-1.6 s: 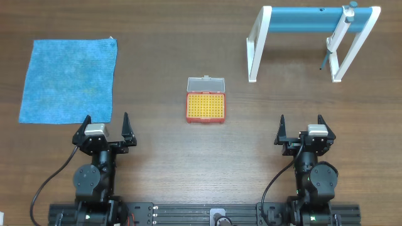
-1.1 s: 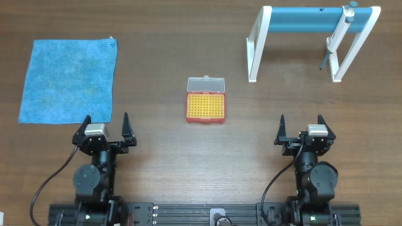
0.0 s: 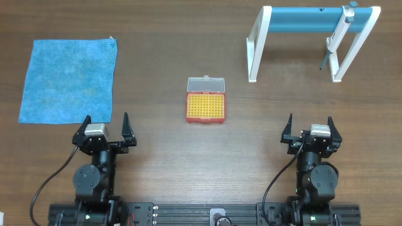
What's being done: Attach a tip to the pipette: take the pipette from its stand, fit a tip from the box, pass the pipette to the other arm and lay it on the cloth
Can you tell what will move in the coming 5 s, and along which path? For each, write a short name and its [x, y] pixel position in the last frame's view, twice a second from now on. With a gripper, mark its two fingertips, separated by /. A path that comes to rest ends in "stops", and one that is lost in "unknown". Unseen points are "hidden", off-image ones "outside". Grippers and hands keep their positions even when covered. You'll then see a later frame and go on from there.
white and blue pipette: [339, 33] [339, 33] [339, 33] [339, 33] [339, 33] [339, 33] [339, 33] [332, 24] [270, 33] [194, 71] [199, 77]
right gripper: [291, 113]/[330, 116] [302, 88]/[339, 88] [314, 62]/[348, 60] [323, 41]/[355, 37] [324, 38]/[351, 35] [329, 37]/[345, 37] [330, 36]/[344, 38] [323, 28]/[338, 29] [261, 41]/[275, 37] [188, 82]/[197, 73] [194, 86]/[202, 78]

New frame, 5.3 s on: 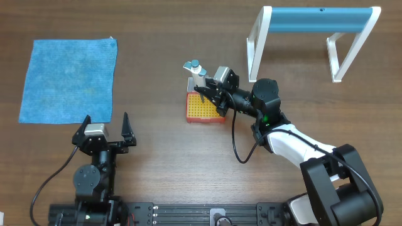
white and blue pipette: [199, 78] [199, 79] [199, 79] [199, 79] [199, 79] [199, 79] [198, 78] [195, 71] [187, 56] [179, 40] [180, 38]
yellow pipette tip: [203, 105] [203, 105] [203, 105] [203, 105] [204, 106] [204, 106] [205, 105] [202, 98] [194, 83] [187, 68] [187, 68]
left gripper: [89, 115]/[126, 112] [89, 115]/[126, 112] [89, 115]/[126, 112] [89, 115]/[126, 112] [89, 115]/[126, 112] [89, 115]/[126, 112] [89, 115]/[126, 112] [89, 115]/[126, 112] [90, 115]/[127, 113] [92, 114]/[129, 113] [102, 100]/[138, 106]
right gripper: [194, 88]/[202, 80] [194, 89]/[202, 80] [194, 89]/[202, 80] [194, 89]/[202, 80] [195, 89]/[203, 81] [195, 89]/[203, 81] [194, 88]/[202, 80] [191, 81]/[198, 73] [182, 66]/[190, 57] [174, 51]/[182, 41] [174, 50]/[182, 40]

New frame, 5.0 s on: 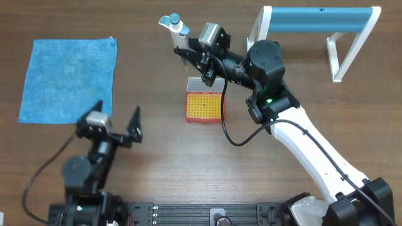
white and blue pipette: [180, 38] [178, 41] [169, 58] [168, 61] [168, 63] [162, 64] [130, 69] [99, 64] [82, 63] [86, 68] [87, 71]
yellow pipette tip: [187, 68] [180, 81] [173, 101] [173, 103] [173, 105] [168, 109] [139, 123] [107, 117] [88, 113] stops
left gripper: [102, 100]/[138, 106] [142, 24]/[155, 57] [185, 39]/[182, 82] [176, 43]/[177, 68] [171, 45]/[175, 59] [164, 44]/[168, 56] [127, 45]/[134, 51] [94, 44]/[103, 46] [76, 46]/[87, 46] [79, 53]/[94, 52] [76, 58]/[100, 57]
right gripper: [174, 50]/[182, 40] [171, 55]/[180, 45] [165, 74]/[173, 62] [164, 76]/[173, 63] [164, 79]/[173, 61] [170, 82]/[183, 51] [210, 62]/[233, 46] [267, 71]/[307, 66] [318, 104]/[366, 108] [335, 142]/[376, 146] [312, 130]/[350, 134]

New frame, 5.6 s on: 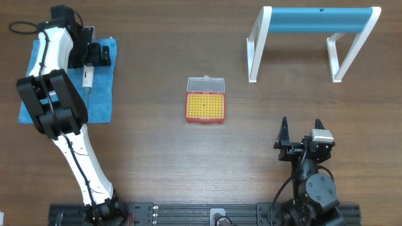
left gripper: [72, 63]/[107, 63] [56, 39]/[91, 39] [25, 42]/[70, 42] [59, 110]/[118, 117] [41, 87]/[100, 94] [85, 101]/[127, 104] [100, 113]/[136, 115] stops
right gripper: [285, 117]/[318, 119] [277, 114]/[308, 116] [276, 114]/[307, 116] [276, 114]/[307, 116] [276, 114]/[307, 116] [276, 114]/[307, 116] [276, 114]/[307, 116] [276, 114]/[307, 116] [277, 115]/[308, 115] stops

